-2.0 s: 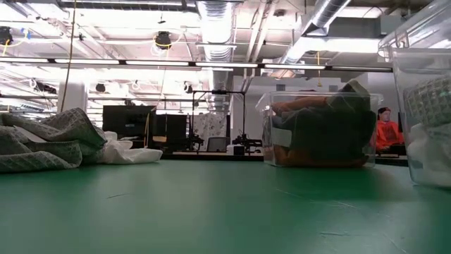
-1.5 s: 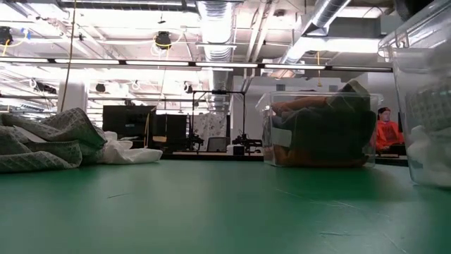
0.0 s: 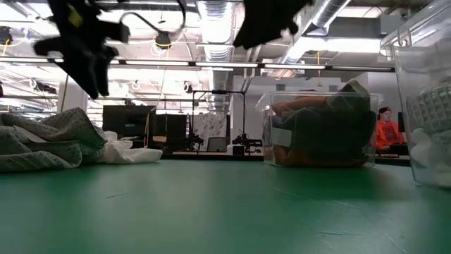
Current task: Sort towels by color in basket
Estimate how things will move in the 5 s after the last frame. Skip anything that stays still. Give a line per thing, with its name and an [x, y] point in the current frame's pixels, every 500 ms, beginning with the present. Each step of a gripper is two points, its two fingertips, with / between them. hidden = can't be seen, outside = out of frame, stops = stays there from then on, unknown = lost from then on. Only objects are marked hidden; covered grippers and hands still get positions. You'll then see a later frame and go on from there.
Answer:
white towel: [125, 149] [125, 150] [130, 146] [156, 119] [182, 92] [152, 39] [186, 40] [196, 55] [195, 68] [194, 79] hidden
robot's left gripper: [106, 93]/[98, 96] [131, 130]/[125, 132] [126, 151]/[122, 151] [181, 79]/[181, 79] [199, 16]/[199, 15] outside outside outside outside outside outside
robot's right gripper: [230, 48]/[240, 49] [225, 59]/[235, 60] [230, 68]/[239, 69] [229, 64]/[238, 66] [206, 25]/[216, 29] [178, 31]/[190, 37] [212, 29]/[218, 33] outside/[235, 0] [204, 4]/[214, 11] [180, 22]/[191, 29] [204, 26]/[205, 26]

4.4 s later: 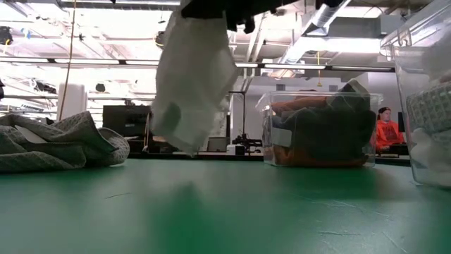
white towel: [194, 79] hidden hidden hidden hidden hidden [433, 44] [432, 45] [430, 47] [428, 44] [427, 41]
clear plastic bin of light towels: [424, 97] [424, 97] [424, 97] [424, 97] [424, 97] [425, 94] [416, 93] [410, 95] stops
robot's left gripper: outside outside outside outside outside outside outside [172, 0]/outside [172, 8]/outside stops
robot's right gripper: [182, 21]/[194, 28] [194, 32]/[195, 33] outside outside outside outside outside outside outside outside outside

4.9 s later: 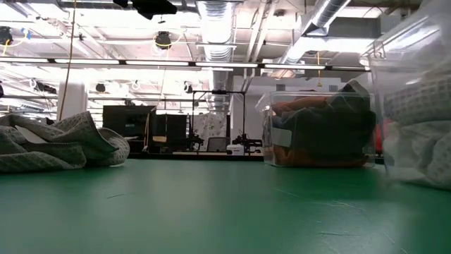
white towel: [428, 40] [422, 49] [416, 58] [412, 65] [411, 71] [413, 69] [416, 65] [419, 61] [424, 62] [431, 72] [430, 75]
robot's left gripper: [172, 10]/[162, 2] [172, 11]/[161, 3] [169, 16]/[158, 7] [167, 19]/[156, 11] [165, 23]/[153, 15] [164, 25]/[151, 16] stops
robot's right gripper: outside outside [426, 124]/[429, 129] [432, 86]/[436, 92] outside outside outside [414, 16]/[417, 49] [380, 55]/[368, 76] [386, 85]/[368, 92] [408, 116]/[382, 113]

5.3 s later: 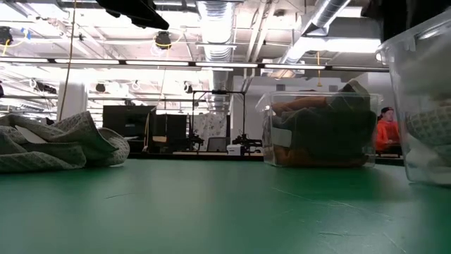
grey waffle towel: [61, 143] [61, 143] [61, 143] [61, 143] [61, 143] [61, 143] [61, 143] [61, 144] [61, 145] [63, 140] [137, 97]
robot's left gripper: [164, 26]/[153, 19] [160, 32]/[148, 25] [161, 31]/[149, 24] [161, 31]/[149, 24] [160, 32]/[148, 25] [160, 32]/[148, 25] [156, 37]/[144, 29] [107, 77]/[91, 66] [80, 133]/[65, 132] [97, 116]/[96, 116] outside
robot's right gripper: [390, 56]/[370, 63] outside outside [444, 58]/[424, 70] outside outside outside [329, 9]/[340, 22] [244, 13]/[258, 21] [241, 25]/[252, 33] outside

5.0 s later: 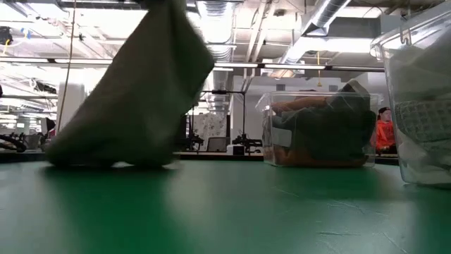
white towel: [422, 71] [422, 71] [422, 71] [422, 71] [422, 71] [422, 71] [422, 71] [422, 71] [421, 72] [417, 73] [413, 73]
grey waffle towel: [137, 97] [199, 78] [137, 51] [173, 64] hidden [414, 27] [434, 29] [434, 29] [433, 28] [430, 29] [427, 30]

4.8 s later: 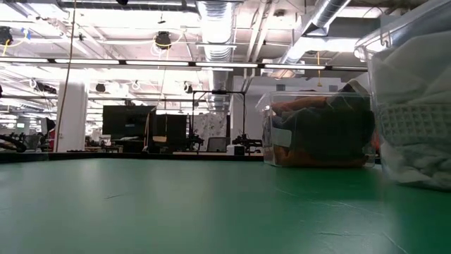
grey waffle towel: [427, 30] [427, 30] [427, 30] [427, 30] [427, 30] [428, 38] [424, 41] [424, 45] stops
robot's left gripper: outside outside outside outside outside outside outside [143, 1]/outside outside stops
robot's right gripper: outside outside [368, 45]/[378, 59] [370, 76]/[375, 80] [417, 37]/[417, 37] outside outside [431, 18]/[430, 40] outside/[450, 118] [432, 34]/[434, 58] [337, 14]/[340, 31]

